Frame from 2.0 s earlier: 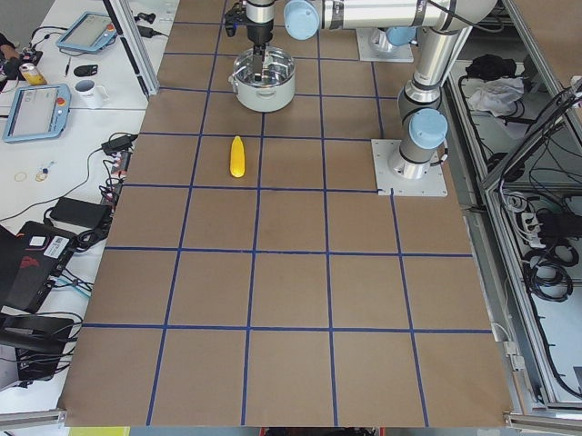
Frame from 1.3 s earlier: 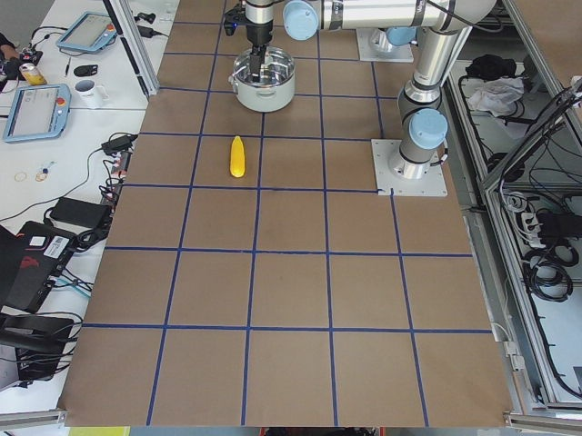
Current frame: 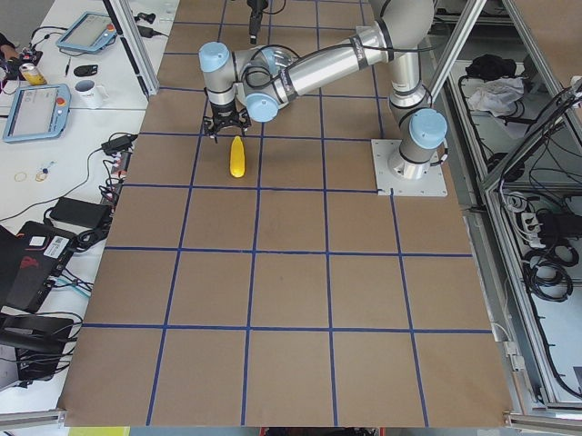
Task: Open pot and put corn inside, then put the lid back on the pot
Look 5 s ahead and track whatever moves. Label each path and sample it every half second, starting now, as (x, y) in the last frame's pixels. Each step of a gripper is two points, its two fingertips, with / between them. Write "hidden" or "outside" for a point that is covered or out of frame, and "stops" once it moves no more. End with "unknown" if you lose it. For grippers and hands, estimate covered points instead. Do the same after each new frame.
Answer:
yellow corn cob: (237, 157) (238, 157) (239, 157) (240, 157) (242, 158) (240, 141) (239, 120) (238, 99) (244, 76) (256, 65) (259, 72)
glass pot lid: (264, 65) (264, 65) (264, 65) (264, 65) (264, 65) (264, 53) (264, 38) (267, 23) (280, 14) hidden hidden
robot's left gripper: (219, 143)/(243, 136) (226, 156)/(249, 150) (234, 162)/(256, 157) (235, 164)/(257, 160) (239, 166)/(251, 164) (234, 155)/(245, 154) (234, 132)/(243, 133) (235, 101)/(244, 103) (242, 73)/(250, 75) (251, 67)/(258, 69) (254, 71)/(263, 73)
robot's right gripper: (252, 42)/(256, 30) (254, 60)/(259, 47) (258, 66)/(263, 53) (263, 67)/(267, 56) (264, 65)/(267, 57) (263, 62)/(265, 55) (259, 43)/(260, 35) (257, 15)/(257, 8) outside outside outside

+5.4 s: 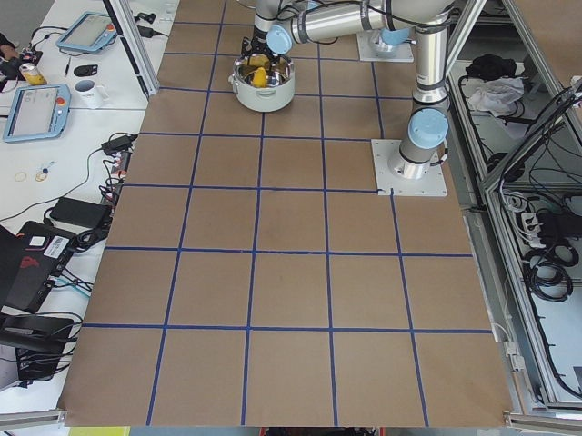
glass pot lid: hidden hidden hidden hidden (272, 18) (270, 30) (267, 43) (264, 57) (264, 60) (264, 63) (264, 65)
robot's left gripper: (249, 69)/(269, 73) (248, 66)/(268, 69) (236, 73)/(256, 70) (230, 87)/(242, 74) (242, 93)/(242, 76) (239, 105)/(240, 88) (239, 118)/(240, 101) (239, 126)/(239, 110) (240, 129)/(238, 114) (241, 126)/(237, 111) (241, 122)/(237, 106)
robot's right gripper: outside outside (258, 1)/outside (256, 24)/(256, 17) (255, 43)/(256, 36) (259, 53)/(260, 47) (262, 60)/(264, 54) stops

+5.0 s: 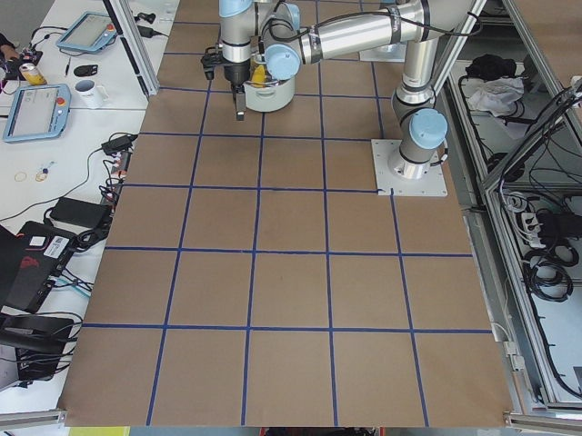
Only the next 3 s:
robot's left gripper: (241, 122)/(237, 106) (240, 111)/(236, 94) (243, 92)/(240, 74) (247, 76)/(245, 59) (255, 75)/(254, 58) (259, 76)/(257, 58) (260, 73)/(258, 56)
robot's right gripper: (264, 63)/(265, 56) (263, 64)/(265, 54) (254, 45)/(255, 33) (263, 2)/outside outside stops

